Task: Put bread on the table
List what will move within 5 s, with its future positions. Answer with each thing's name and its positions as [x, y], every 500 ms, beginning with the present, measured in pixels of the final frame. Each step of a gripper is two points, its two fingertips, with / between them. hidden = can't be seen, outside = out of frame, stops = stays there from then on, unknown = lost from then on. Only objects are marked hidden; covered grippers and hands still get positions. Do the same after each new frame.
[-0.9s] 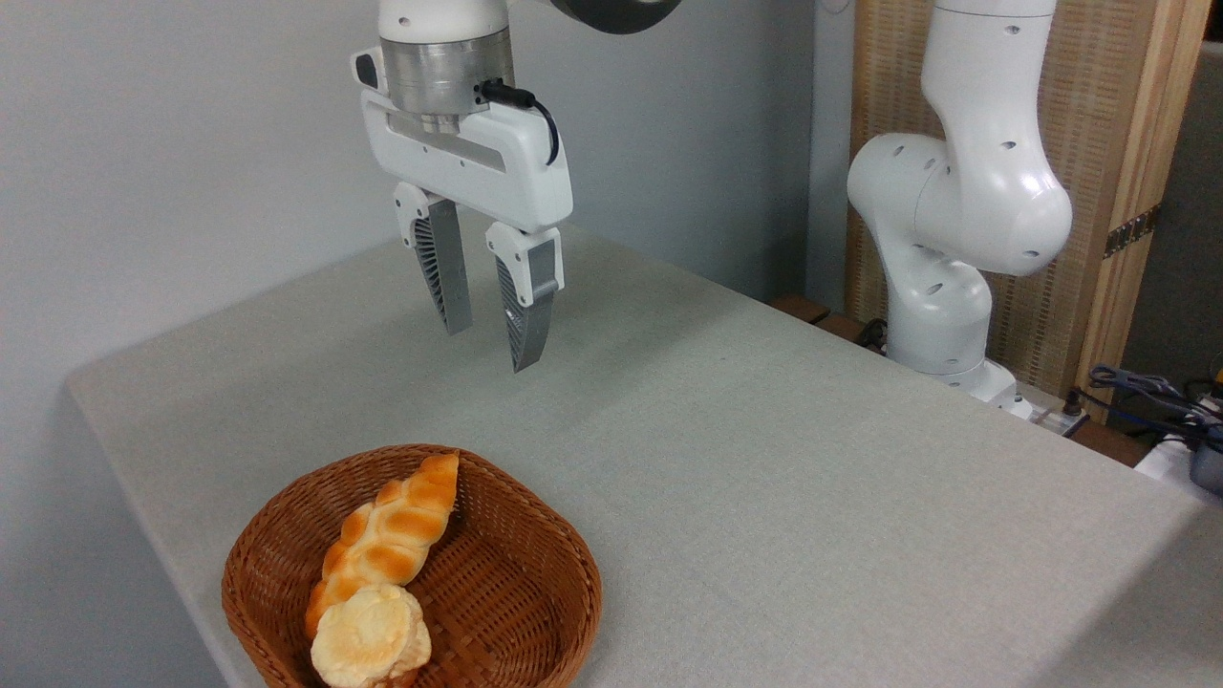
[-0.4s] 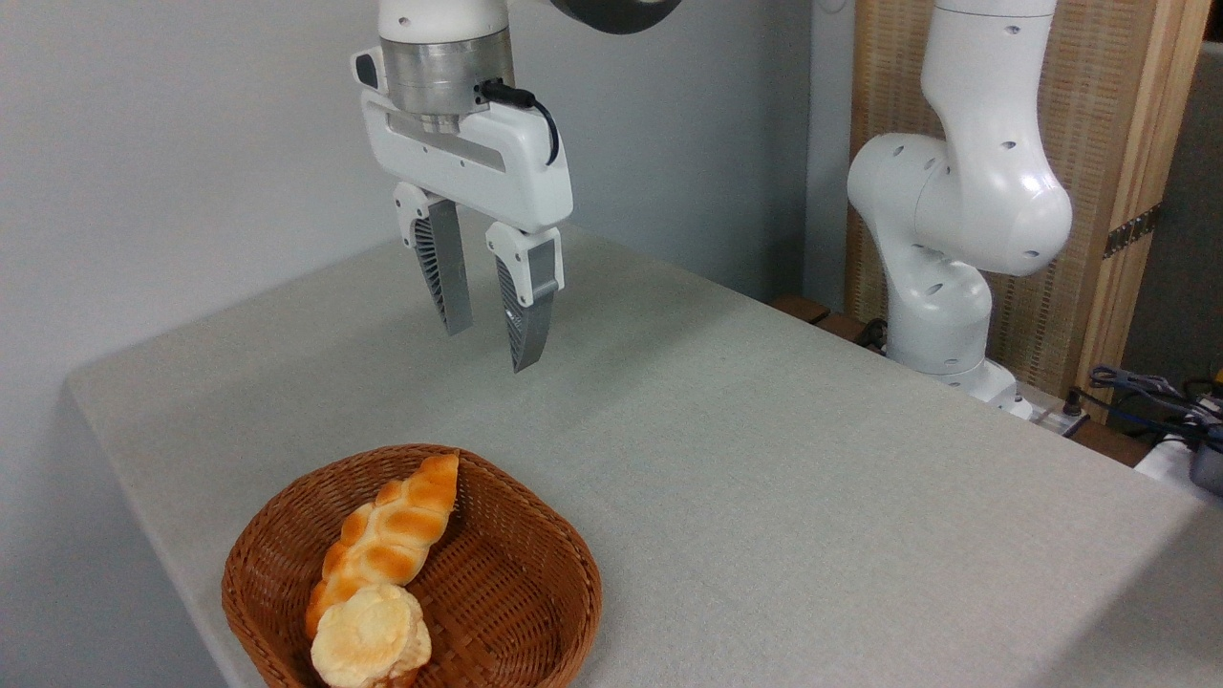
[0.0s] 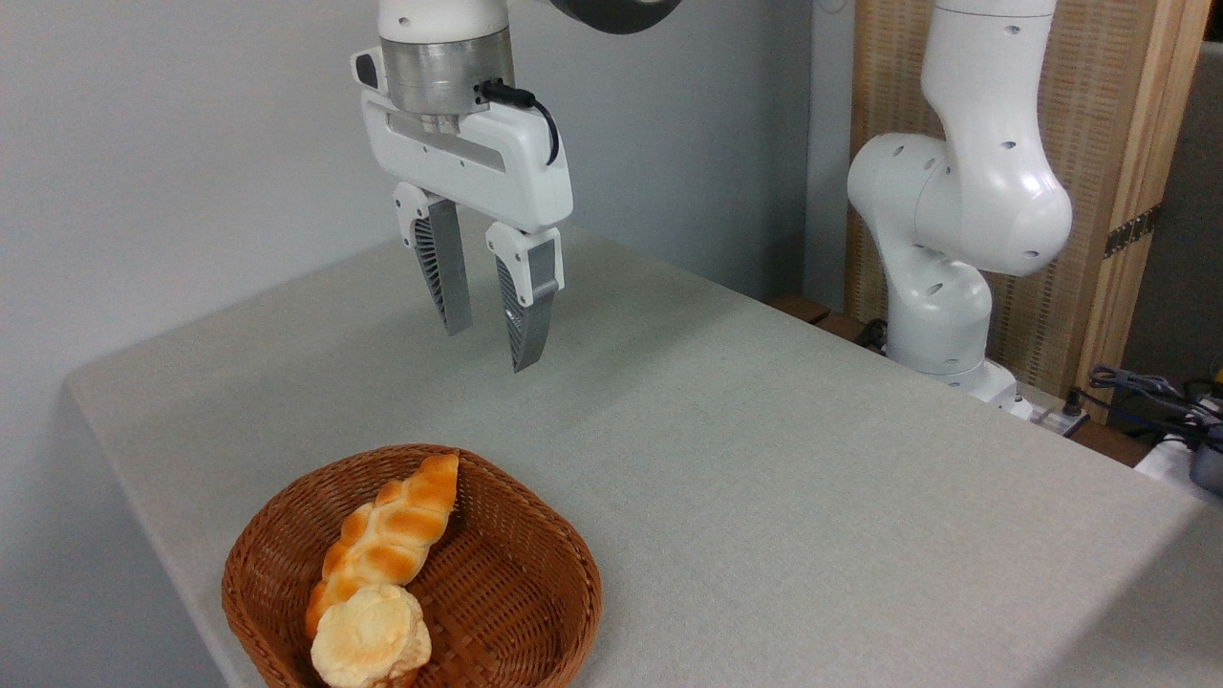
robot gripper: [457, 333]/[522, 369] [457, 333]/[522, 369] [457, 333]/[520, 369] [456, 333]/[517, 369] [432, 359]/[495, 400] [392, 426]/[463, 474] [357, 508]/[436, 564] [342, 581]/[422, 638] [350, 613]/[428, 666] [352, 615]/[424, 670] [356, 613]/[416, 664]

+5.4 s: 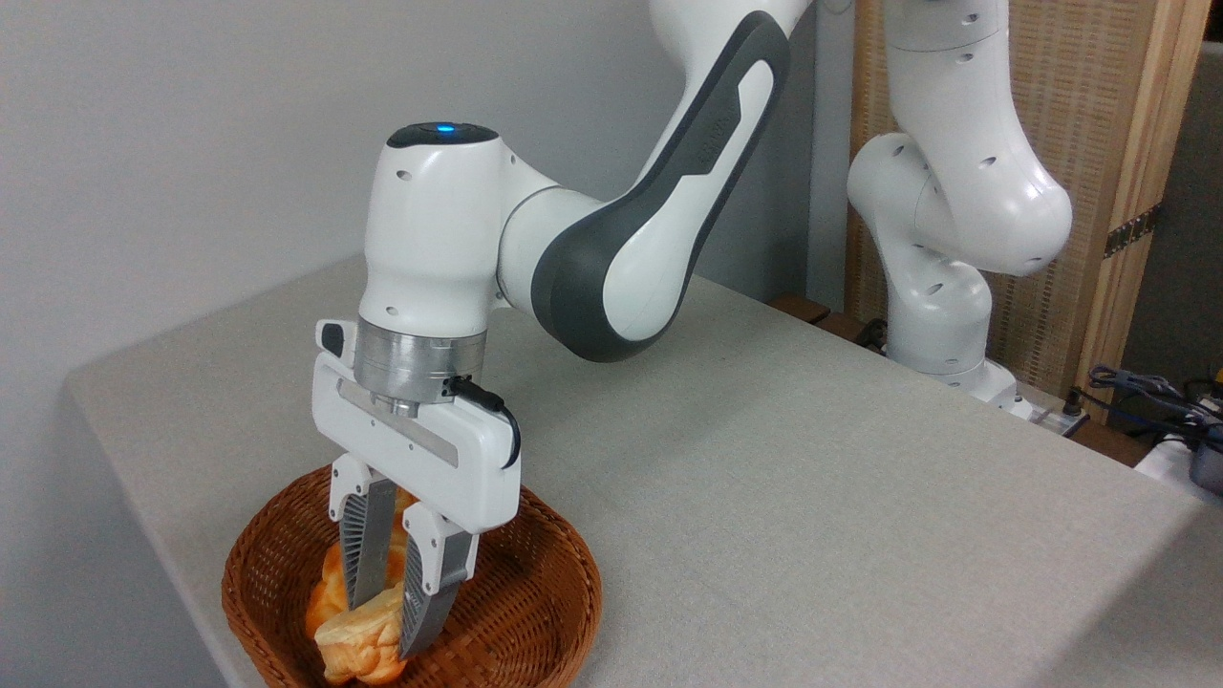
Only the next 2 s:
round bread bun: [367, 636] [352, 602] [426, 495] [539, 388] [573, 405]
robot gripper: [361, 615]/[409, 657] [348, 577]/[390, 617] [420, 464]/[461, 499] [529, 371]/[571, 394] [560, 384]/[604, 405]

